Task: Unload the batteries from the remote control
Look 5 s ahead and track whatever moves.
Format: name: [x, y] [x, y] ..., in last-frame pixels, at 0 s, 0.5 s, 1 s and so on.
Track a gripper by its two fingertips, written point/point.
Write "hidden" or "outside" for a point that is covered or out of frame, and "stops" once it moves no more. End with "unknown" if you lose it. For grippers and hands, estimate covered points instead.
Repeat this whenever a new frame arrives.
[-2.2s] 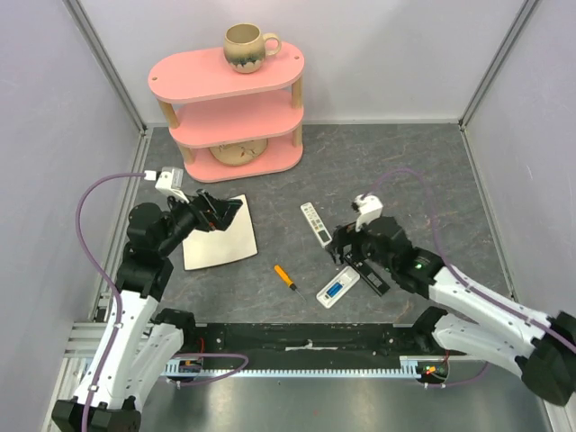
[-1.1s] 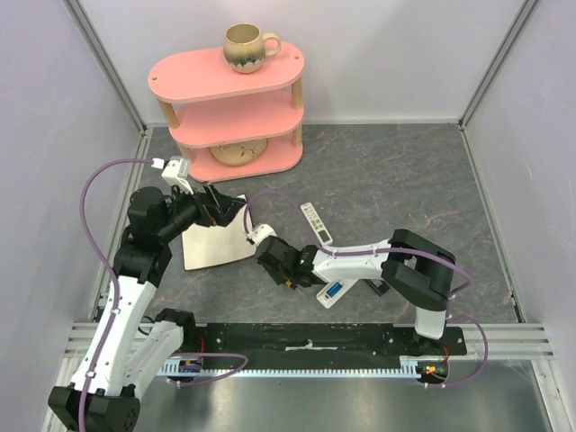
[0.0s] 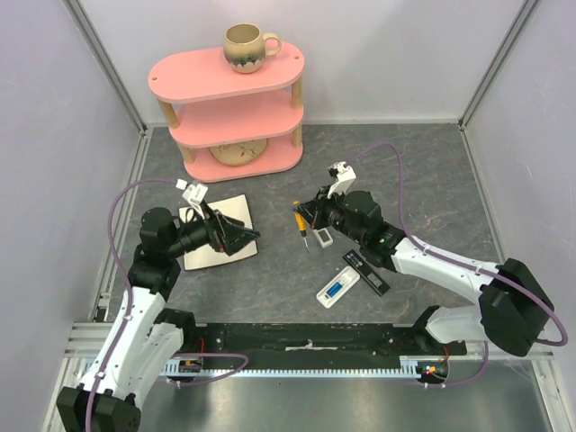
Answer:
orange-handled screwdriver: [301, 225] [302, 222] [308, 222] [311, 224] [304, 229] [301, 230] [301, 230] [301, 230] [320, 227] [344, 222] [352, 225]
robot's left gripper: [244, 223]/[258, 232] [284, 238]/[292, 250] [310, 236]/[317, 245] [316, 240]/[316, 240] [307, 247]/[307, 247] [306, 248]/[306, 248] [306, 249]/[306, 249] [306, 249]/[306, 249] [290, 243]/[300, 260] [300, 281]/[317, 297] [317, 280]/[336, 300]
robot's right gripper: [297, 205]/[297, 205] [300, 203]/[300, 203] [307, 206]/[307, 206] [307, 213]/[316, 207] [301, 223]/[310, 211] [300, 223]/[301, 220] [298, 221]/[301, 218] [300, 220]/[300, 220] [325, 209]/[325, 209] [349, 206]/[350, 206] [349, 210]/[349, 210]

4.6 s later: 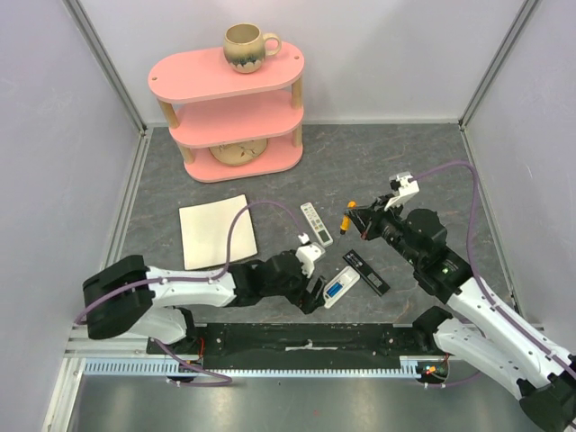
orange-handled screwdriver: [346, 222] [354, 225] [357, 228] [349, 230] [340, 232] [339, 228] [336, 231] [333, 234] [333, 235] [334, 236] [336, 241]
white remote with blue batteries: [337, 287] [337, 286] [325, 282] [323, 271] [323, 262] stops
robot's left gripper: [306, 282]/[324, 300] [318, 281]/[336, 300] [308, 281]/[319, 292] [298, 260]/[308, 271] [307, 258]/[317, 272] [307, 263]/[317, 278] [309, 265]/[319, 280] [305, 267]/[315, 283] [310, 264]/[321, 278] stops
robot's right gripper: [349, 209]/[349, 209] [353, 210]/[353, 210] [361, 214]/[361, 214] [359, 214]/[359, 214] [341, 219]/[341, 219] [341, 215]/[341, 215] [340, 217]/[340, 216] [334, 221]/[334, 221] [335, 220]/[335, 220] [335, 221]/[335, 221] [338, 228]/[338, 228]

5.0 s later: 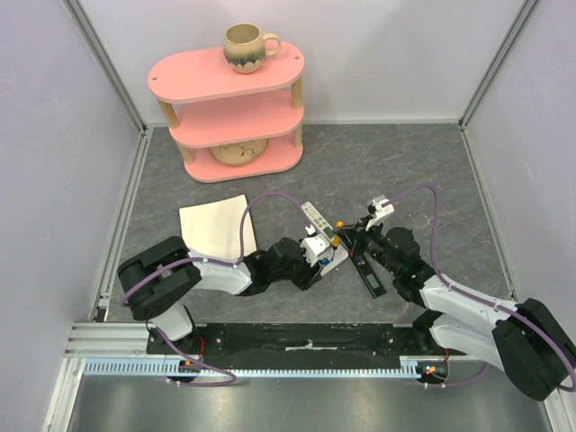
robot's right gripper: [338, 228]/[338, 228] [336, 227]/[336, 227] [335, 227]/[335, 227] [334, 228]/[334, 228] [331, 228]/[331, 228] [325, 233]/[325, 233] [337, 225]/[337, 225] [336, 225]/[336, 225] [335, 224]/[335, 224] [333, 225]/[334, 225] [331, 228]/[331, 228]

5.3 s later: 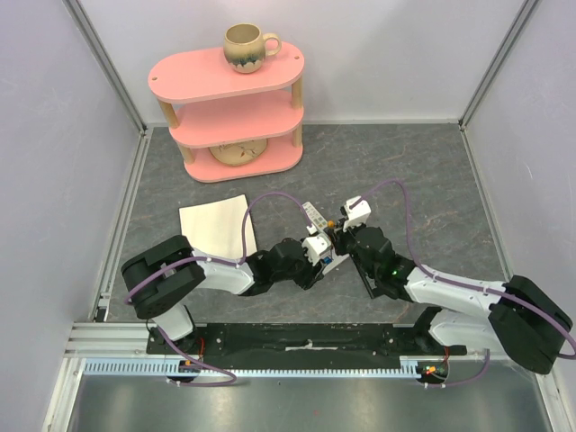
orange-handled screwdriver: [331, 240] [331, 241] [330, 242] [333, 239] [329, 239] [325, 241] [320, 244] [317, 245] [316, 246] [322, 243] [325, 239]
white remote with blue batteries: [327, 264] [327, 264] [327, 264] [327, 264] [324, 264] [318, 264] [312, 264] [312, 264] [314, 263] [317, 261] [319, 259]
robot's left gripper: [313, 263]/[322, 275] [313, 263]/[322, 275] [313, 263]/[322, 275] [312, 263]/[321, 275] [312, 263]/[321, 275] [301, 264]/[311, 274] [298, 266]/[308, 275] [300, 265]/[310, 273] [302, 263]/[312, 270] [298, 259]/[315, 270] [303, 257]/[318, 268]
robot's right gripper: [330, 228]/[330, 228] [328, 229]/[328, 229] [329, 231]/[329, 231] [336, 226]/[336, 226] [331, 226]/[331, 226] [330, 229]/[330, 229] [323, 232]/[323, 232] [318, 234]/[318, 234] [316, 237]/[316, 237] [330, 230]/[330, 230] [330, 229]/[330, 229]

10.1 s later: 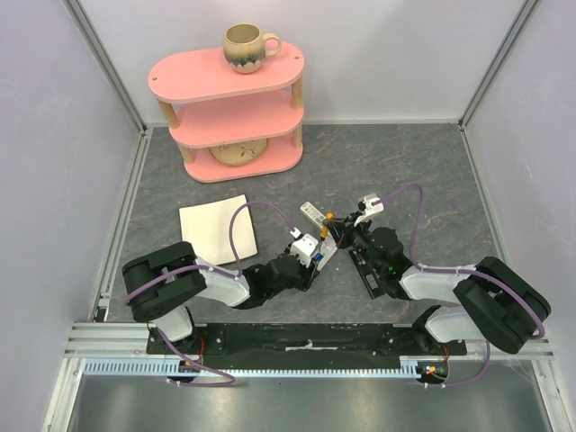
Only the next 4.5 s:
robot's right gripper: [328, 220]/[328, 220] [319, 224]/[319, 224] [323, 224]/[323, 224] [322, 223]/[322, 223] [319, 224]/[319, 224] [318, 225]/[319, 225] [327, 223]/[327, 223] [324, 234]/[324, 234] [334, 222]/[334, 221] [333, 219]/[333, 219]

